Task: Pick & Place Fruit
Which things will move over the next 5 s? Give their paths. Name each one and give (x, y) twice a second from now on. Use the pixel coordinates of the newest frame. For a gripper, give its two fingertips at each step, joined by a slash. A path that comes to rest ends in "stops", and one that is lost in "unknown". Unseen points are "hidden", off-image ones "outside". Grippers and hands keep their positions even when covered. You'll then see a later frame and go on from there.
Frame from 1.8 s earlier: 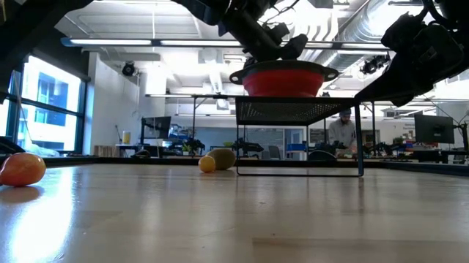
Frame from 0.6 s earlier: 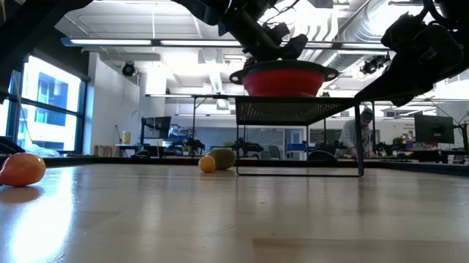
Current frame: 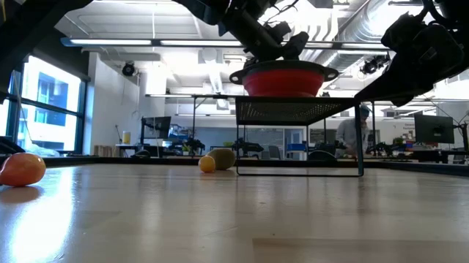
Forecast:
robot's left gripper: (287, 63)/(301, 58) (289, 57)/(308, 49) (282, 54)/(301, 46) (277, 29)/(295, 16) (274, 34)/(292, 21) (279, 25)/(292, 5) outside outside (244, 9)/outside (214, 21)/(222, 6) (187, 54)/(197, 40)

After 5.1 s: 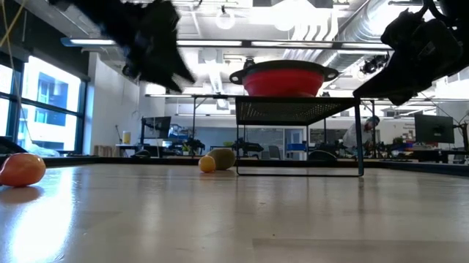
robot's left gripper: (183, 65)/(194, 52) (178, 103)/(191, 94) (184, 103)/(194, 95) (185, 102)/(195, 93) (184, 103)/(196, 92) (184, 107)/(195, 97) (190, 125)/(195, 121) (199, 132)/(206, 130) (202, 131)/(211, 130) (203, 129)/(213, 127) (203, 127)/(215, 124)

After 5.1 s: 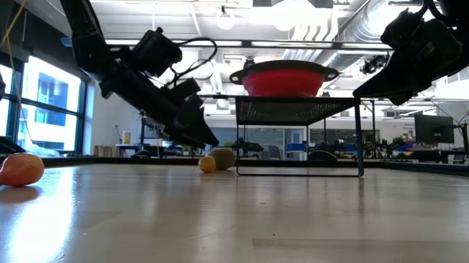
small orange fruit: (207, 164) (207, 164) (206, 164) (204, 164) (202, 164) (200, 164) (200, 164) (200, 164) (200, 164) (202, 136) (203, 108)
robot's left gripper: (203, 128)/(215, 124) (202, 143)/(215, 141) (203, 152)/(216, 150) (203, 152)/(216, 150) (204, 153)/(214, 151) (205, 153)/(213, 152) (206, 153)/(211, 152) (206, 153)/(211, 152) (206, 153)/(212, 152) (210, 137)/(215, 135) (209, 105)/(213, 101)

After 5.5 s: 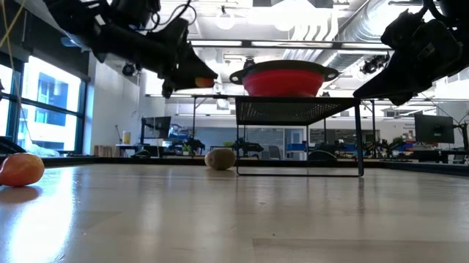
small orange fruit: (204, 80) (209, 56) (226, 41) (252, 32) (272, 31) (282, 42) hidden hidden hidden hidden hidden
robot's left gripper: (212, 69)/(215, 61) (216, 44)/(218, 34) (224, 13)/outside outside (277, 17)/(284, 12) (287, 31)/(294, 27) (290, 36)/(297, 32) (298, 55)/(305, 51) (296, 58)/(304, 54) (295, 56)/(308, 50) (295, 52)/(309, 46)

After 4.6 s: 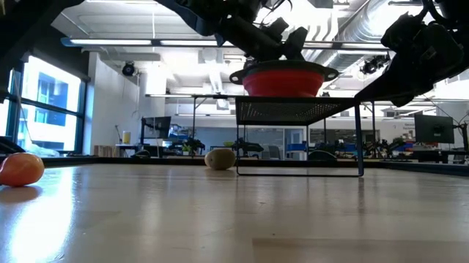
robot's left gripper: (295, 56)/(308, 50) (294, 53)/(307, 46) (286, 16)/(296, 5) (260, 2)/outside (208, 17)/(216, 4) (175, 75)/(186, 70) (173, 110)/(187, 109) (176, 121)/(191, 121) (190, 124)/(208, 120) (202, 131)/(218, 131) (214, 131)/(231, 135)

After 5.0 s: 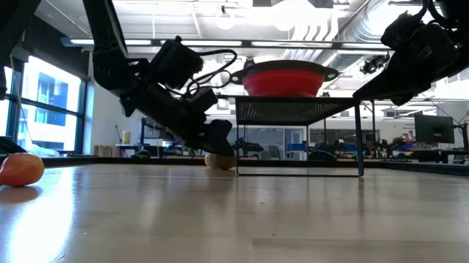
robot's left gripper: (214, 131)/(231, 135) (214, 129)/(232, 133) (212, 128)/(228, 136) (216, 131)/(231, 136) (214, 135)/(228, 139) (213, 139)/(228, 143) (214, 141)/(229, 144) (214, 141)/(229, 144) (217, 142)/(228, 143) (211, 148)/(222, 150) (210, 151)/(221, 152)

